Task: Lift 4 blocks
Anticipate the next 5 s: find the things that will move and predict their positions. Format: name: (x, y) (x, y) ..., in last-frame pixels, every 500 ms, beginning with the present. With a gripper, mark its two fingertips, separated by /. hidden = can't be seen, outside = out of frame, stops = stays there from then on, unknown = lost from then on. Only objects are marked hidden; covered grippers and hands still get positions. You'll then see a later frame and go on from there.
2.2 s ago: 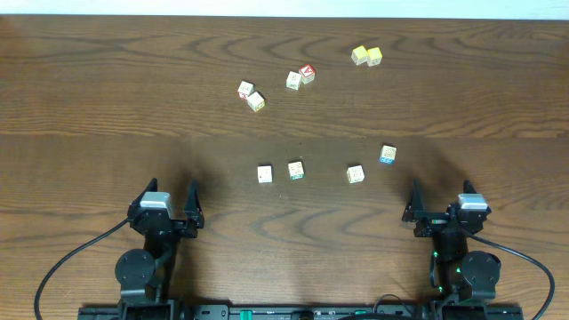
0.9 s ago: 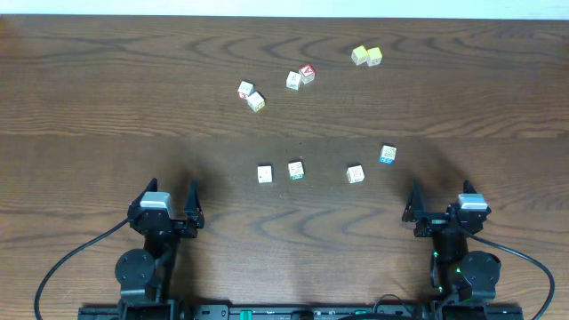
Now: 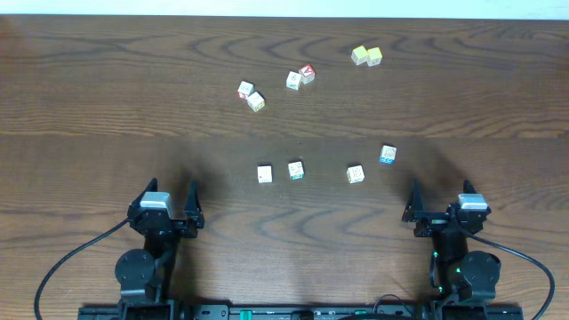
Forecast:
robot's left gripper: (157, 181)/(193, 182) (157, 181)/(193, 182) (163, 180)/(198, 183) (202, 176)/(233, 201) (201, 141)/(231, 154) (190, 152)/(221, 149) (179, 164)/(214, 154) (200, 165)/(237, 152) (186, 162)/(223, 150) (183, 165)/(219, 151) (183, 169)/(220, 155)
robot's right gripper: (414, 181)/(462, 182) (414, 181)/(462, 182) (414, 181)/(462, 182) (409, 180)/(439, 170) (403, 164)/(447, 162) (379, 144)/(418, 148) (358, 158)/(399, 166) (334, 163)/(370, 164) (318, 172)/(352, 169) (382, 145)/(420, 154) (380, 146)/(409, 153)

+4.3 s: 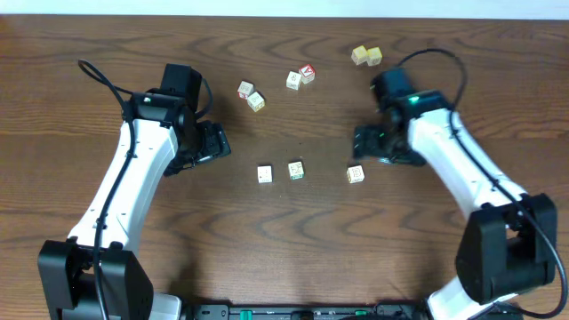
blue letter block: (388, 155) hidden hidden hidden hidden hidden (380, 172) stops
robot's left gripper: (183, 164)/(219, 151) (182, 168)/(219, 154) (184, 168)/(220, 154) (184, 168)/(220, 154) (184, 168)/(220, 154) (184, 167)/(220, 152) (184, 167)/(220, 153) (184, 167)/(220, 153) (202, 160)/(223, 152) (223, 163)/(225, 162) (240, 173)/(241, 173)
robot's right gripper: (360, 154)/(403, 159) (381, 139)/(414, 149) (379, 153)/(403, 159) (382, 155)/(395, 158) (377, 175)/(387, 176) (372, 178)/(384, 180) (359, 158)/(380, 159) (338, 170)/(360, 168) (338, 164)/(360, 163) (398, 165)/(398, 165) (391, 176)/(391, 176)

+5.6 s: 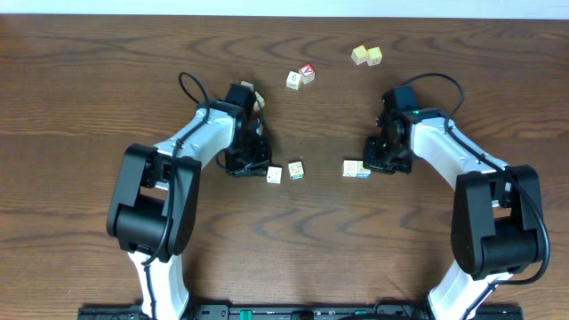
white picture block: (274, 175) (282, 176) (283, 179) (284, 182) (284, 185) (284, 186) (284, 187) (284, 186) hidden (285, 180) (286, 179)
cream picture block: (350, 168) (333, 169) (325, 170) (318, 171) stops
blue letter block: (364, 170) (347, 170) (339, 171) (332, 172) stops
robot's left gripper: (265, 173)/(266, 173) (280, 166)/(281, 165) (291, 162)/(292, 161) (291, 170)/(293, 170) (293, 172)/(294, 171) (293, 172)/(294, 172) (247, 165)/(249, 165) (285, 223)/(286, 223) (289, 214)/(291, 214) (279, 195)/(280, 195) (277, 185)/(278, 185)
robot's right gripper: (372, 168)/(372, 168) (355, 167)/(355, 167) (342, 170)/(342, 170) (339, 171)/(339, 171) stops

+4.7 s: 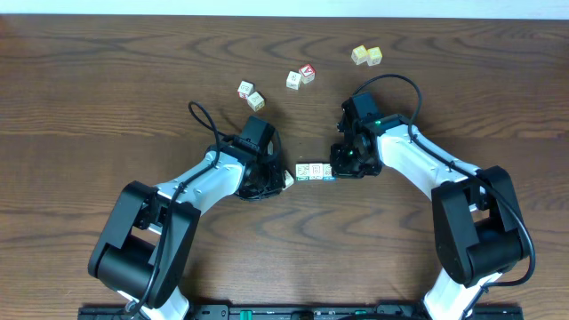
robot's left gripper: (277, 189)/(278, 189) (277, 183)/(278, 182) (267, 181)/(268, 180) (278, 192)/(279, 191) (276, 182)/(277, 182) (279, 175)/(280, 174) (267, 180)/(269, 179) (291, 203)/(293, 202) (292, 193)/(293, 193) (292, 187)/(293, 187) (290, 185)/(292, 185)

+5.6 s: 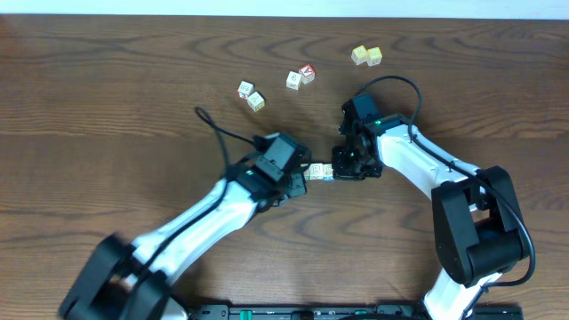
robot's left gripper: (290, 181)/(291, 180) (251, 169)/(253, 169) (269, 174)/(270, 173) (277, 171)/(278, 170) (283, 170)/(284, 169) stops
robot's right gripper: (341, 175)/(341, 175) (340, 173)/(340, 173) (340, 173)/(340, 173) (340, 173)/(340, 173) (340, 173)/(340, 173) (339, 171)/(339, 171) (339, 168)/(339, 168) (339, 168)/(339, 168) stops

